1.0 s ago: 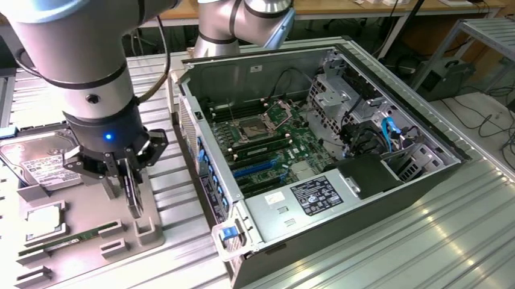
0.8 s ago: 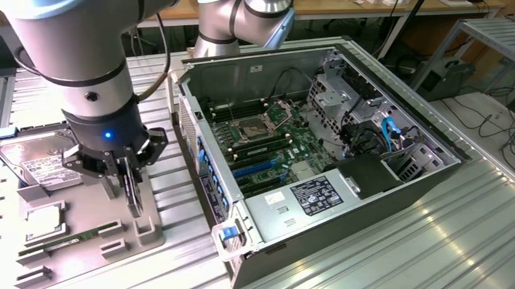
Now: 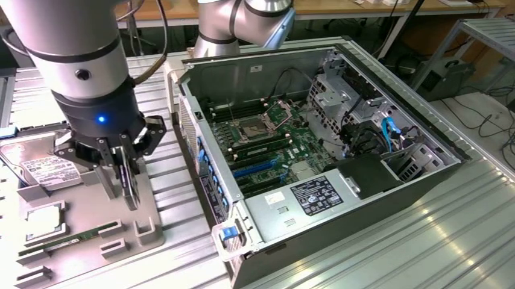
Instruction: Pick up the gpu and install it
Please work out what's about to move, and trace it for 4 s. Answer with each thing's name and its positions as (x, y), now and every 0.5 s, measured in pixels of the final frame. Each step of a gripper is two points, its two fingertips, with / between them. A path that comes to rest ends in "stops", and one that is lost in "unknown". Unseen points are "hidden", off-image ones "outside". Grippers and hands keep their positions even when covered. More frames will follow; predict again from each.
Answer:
graphics card: (126, 177) (123, 170) (121, 163) (119, 156) (117, 150) (114, 144) (112, 138) (110, 133) (108, 128)
gripper: (135, 170)/(122, 173) (132, 162)/(119, 165) (130, 156)/(116, 159) (127, 148)/(113, 151) (125, 142)/(110, 145) (123, 136)/(108, 139) (121, 130)/(105, 133) (120, 128)/(104, 131) (118, 123)/(102, 126)

